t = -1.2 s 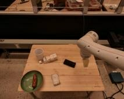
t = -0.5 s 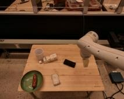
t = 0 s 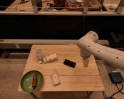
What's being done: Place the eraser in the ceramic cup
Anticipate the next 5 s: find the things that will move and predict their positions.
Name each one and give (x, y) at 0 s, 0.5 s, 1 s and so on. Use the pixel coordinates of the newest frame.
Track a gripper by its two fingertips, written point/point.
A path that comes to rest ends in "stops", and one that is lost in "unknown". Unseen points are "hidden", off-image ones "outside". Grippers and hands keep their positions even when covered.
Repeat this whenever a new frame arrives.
black eraser: (70, 63) (70, 63) (70, 63) (70, 63) (70, 63) (70, 63) (70, 63) (70, 63) (70, 63) (67, 62) (63, 59)
robot's right gripper: (85, 65)/(82, 52) (85, 65)/(82, 52) (84, 65)/(81, 51) (80, 66)/(81, 55) (78, 66)/(80, 55) (73, 66)/(76, 55) (72, 66)/(75, 56) (71, 68)/(75, 58) (72, 66)/(74, 60) (71, 63)/(71, 62) (66, 59)/(67, 58)

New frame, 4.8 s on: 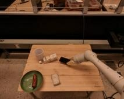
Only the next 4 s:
black eraser: (65, 61) (59, 56) (52, 51) (46, 50) (40, 50) (38, 50) (37, 50) (37, 50) (38, 51)
robot's right gripper: (68, 60)/(68, 60) (62, 55)/(62, 55) (56, 50)/(57, 49) (50, 48)/(50, 48) (45, 48)/(45, 48) (42, 49)/(42, 47) (41, 52)/(42, 45) (41, 53)/(42, 44) (44, 53)/(46, 44)

